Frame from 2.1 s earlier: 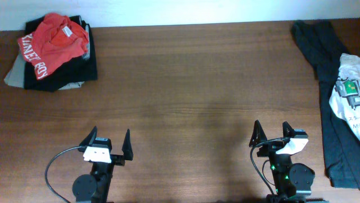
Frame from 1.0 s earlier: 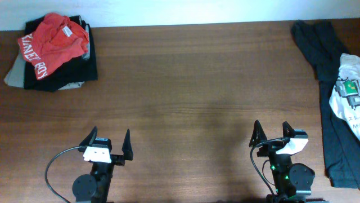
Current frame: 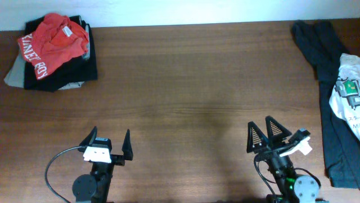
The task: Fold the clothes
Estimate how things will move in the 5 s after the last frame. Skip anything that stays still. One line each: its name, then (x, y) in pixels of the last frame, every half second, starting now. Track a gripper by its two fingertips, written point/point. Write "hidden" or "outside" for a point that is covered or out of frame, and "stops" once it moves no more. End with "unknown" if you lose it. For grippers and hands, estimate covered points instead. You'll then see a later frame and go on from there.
robot's right gripper: (251, 122)/(267, 117) (293, 79)/(325, 90) (354, 53)/outside outside outside outside outside outside outside outside outside

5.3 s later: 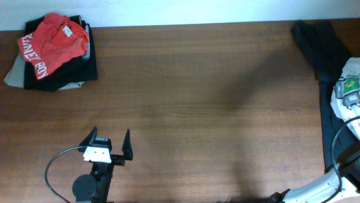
white printed T-shirt: (350, 96) (227, 91) (153, 89) (153, 90) (153, 90) (153, 90) (153, 90) (153, 90) (153, 90) (151, 89) (148, 86)
robot's left gripper: (97, 127)/(127, 130) (97, 127)/(127, 130) (97, 127)/(127, 130) (96, 127)/(127, 130) (100, 121)/(132, 129) (110, 94)/(140, 108) (145, 90)/(169, 98) (137, 86)/(161, 91) (148, 87)/(148, 87) (130, 42)/(130, 42) (81, 63)/(106, 60)
robot's right gripper: outside (211, 24)/(212, 24) (153, 54)/(178, 48) (237, 45)/(261, 53) (231, 58)/(253, 65) (226, 59)/(247, 67) stops

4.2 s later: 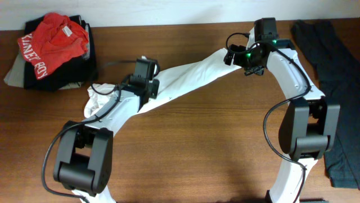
white printed T-shirt: (153, 90) (150, 88) (147, 85) (144, 82) (144, 82) (144, 82) (144, 82) (144, 82) (144, 82) (145, 81) (144, 88)
robot's left gripper: (146, 84)/(146, 84) (106, 37)/(107, 37) (85, 65)/(114, 65) (69, 106)/(99, 99) (101, 115)/(121, 109) (108, 111)/(114, 110) (99, 106)/(112, 104) (105, 116)/(117, 113) (115, 112)/(115, 112) (114, 107)/(114, 107) (135, 137)/(135, 137)

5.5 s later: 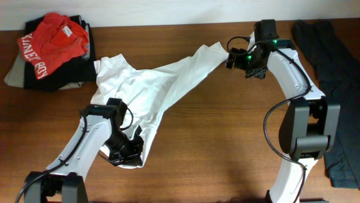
white printed T-shirt: (143, 96) (143, 96) (143, 96) (143, 96) (143, 96) (143, 96) (143, 96) (145, 96) (155, 93) (176, 99) (190, 105)
robot's left gripper: (141, 165)/(141, 165) (149, 161)/(149, 161) (150, 159)/(150, 159) (151, 159)/(151, 159) (151, 159)/(151, 159) (151, 159)/(151, 159) (151, 159)/(151, 159) (149, 159)/(149, 159) (149, 156)/(149, 156) (147, 154)/(147, 154) (145, 152)/(149, 151)
robot's right gripper: (226, 64)/(248, 71) (205, 44)/(226, 48) (182, 52)/(204, 53) (183, 63)/(200, 64) (184, 66)/(199, 67) (184, 68)/(200, 69) (192, 68)/(192, 68) (199, 69)/(199, 69) (222, 67)/(222, 67) (258, 92)/(258, 92) (256, 91)/(280, 101)

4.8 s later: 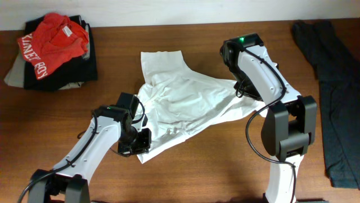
white printed T-shirt: (190, 104) (191, 106) (191, 106) (191, 106) (191, 106) (191, 106) (190, 105) (187, 102) (178, 100) (166, 99) (161, 101)
robot's left gripper: (147, 152)/(147, 152) (140, 152)/(155, 149) (146, 138)/(165, 137) (158, 134)/(174, 136) (168, 136)/(183, 138) (177, 136)/(179, 136) (172, 126)/(172, 126) (157, 115)/(157, 115) (120, 95)/(120, 95) (118, 97)/(118, 97) (106, 96)/(106, 96)
robot's right gripper: (259, 98)/(265, 100) (273, 82)/(299, 93) (273, 83)/(300, 94) (272, 82)/(299, 93) (272, 82)/(299, 93) (272, 82)/(299, 93) (272, 82)/(298, 94) (271, 91)/(299, 101) (263, 95)/(289, 107) (209, 92)/(227, 87) (172, 114)/(184, 97)

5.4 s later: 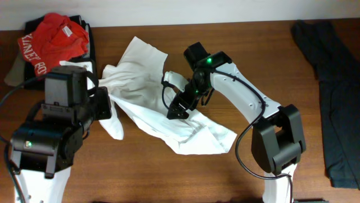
white printed T-shirt: (157, 103) (152, 107) (147, 111) stops
robot's left gripper: (96, 93)/(96, 93) (93, 90)/(93, 90) (82, 86)/(82, 86) (92, 107)/(112, 104) (73, 124)/(93, 113) (99, 154)/(113, 141) (98, 153)/(110, 139) (97, 148)/(98, 147) stops
robot's right gripper: (168, 118)/(176, 101) (155, 135)/(157, 116) (153, 139)/(155, 127) (155, 127)/(170, 115) (188, 97)/(207, 100) (188, 96)/(207, 100) (173, 108)/(193, 111) (156, 127)/(178, 126) (161, 133)/(183, 136) (157, 131)/(177, 136) (165, 132)/(177, 135)

